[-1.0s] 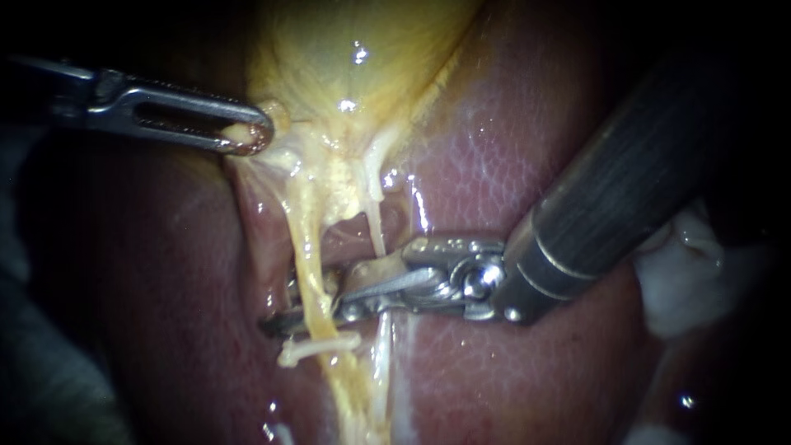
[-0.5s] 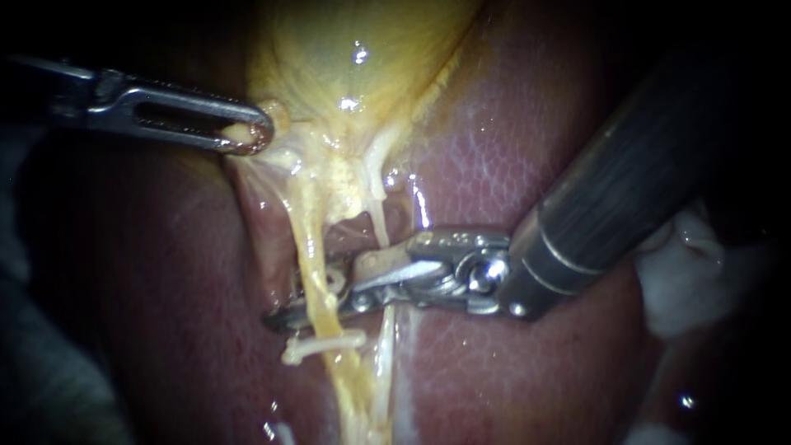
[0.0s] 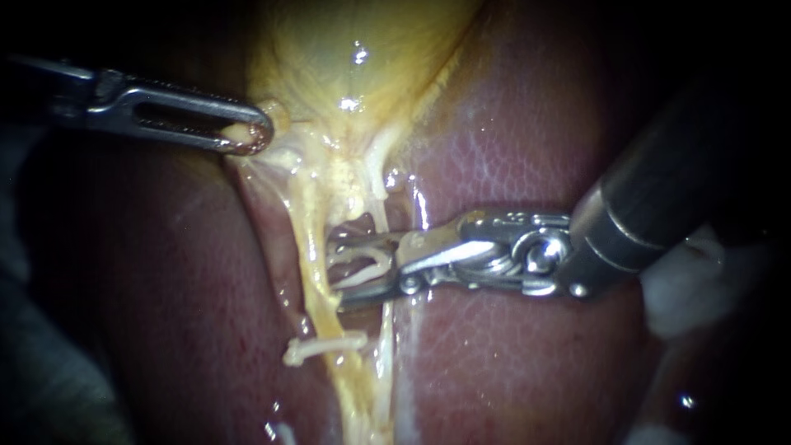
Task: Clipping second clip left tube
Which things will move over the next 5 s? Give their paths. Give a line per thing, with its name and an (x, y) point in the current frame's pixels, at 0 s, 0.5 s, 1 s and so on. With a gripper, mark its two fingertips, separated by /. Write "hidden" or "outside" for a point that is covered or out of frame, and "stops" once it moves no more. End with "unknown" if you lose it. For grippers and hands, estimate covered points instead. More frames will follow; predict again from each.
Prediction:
white polymer clip: (353, 268) (378, 270) (396, 273) (384, 280) (372, 287) (357, 297) (337, 308) (318, 320) (313, 330) (318, 338) (315, 341)
white polymer clip: (325, 347) (326, 345) (326, 342) (326, 342) (326, 341) (325, 341) (321, 342) (318, 342) (318, 348) (321, 358) (320, 363)
right gripper: (314, 307)/(324, 251) (332, 309)/(346, 250) (345, 311)/(361, 252) (336, 318)/(350, 262) (327, 324)/(339, 273) (314, 332)/(323, 284) (295, 343)/(299, 297) (277, 354)/(275, 309) (274, 364)/(268, 319) (282, 374)/(271, 328) (275, 373)/(269, 336)

